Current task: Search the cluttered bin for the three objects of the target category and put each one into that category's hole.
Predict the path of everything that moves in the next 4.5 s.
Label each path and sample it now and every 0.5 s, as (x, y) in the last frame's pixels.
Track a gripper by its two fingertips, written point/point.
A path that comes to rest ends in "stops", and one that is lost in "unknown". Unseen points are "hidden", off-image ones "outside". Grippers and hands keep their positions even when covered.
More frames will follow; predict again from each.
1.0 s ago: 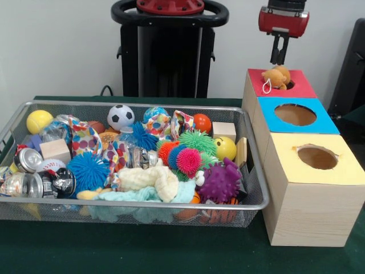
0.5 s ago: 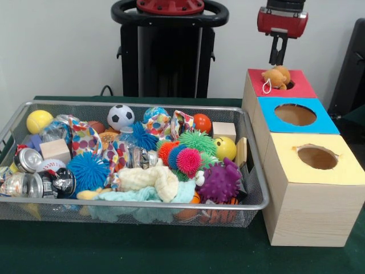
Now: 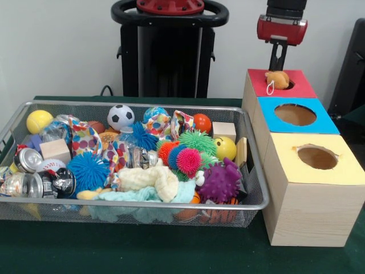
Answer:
small brown teddy bear: (278, 81) (278, 82) (279, 84) (279, 88) (278, 93) (278, 96) hidden hidden hidden hidden
gripper: (270, 70)/(270, 70) (272, 70)/(272, 70) (272, 74)/(272, 74) (273, 79)/(273, 79) (270, 96)/(270, 96) (270, 101)/(270, 101) (278, 86)/(278, 86) (283, 65)/(283, 65) (285, 60)/(285, 60) (277, 55)/(277, 55)

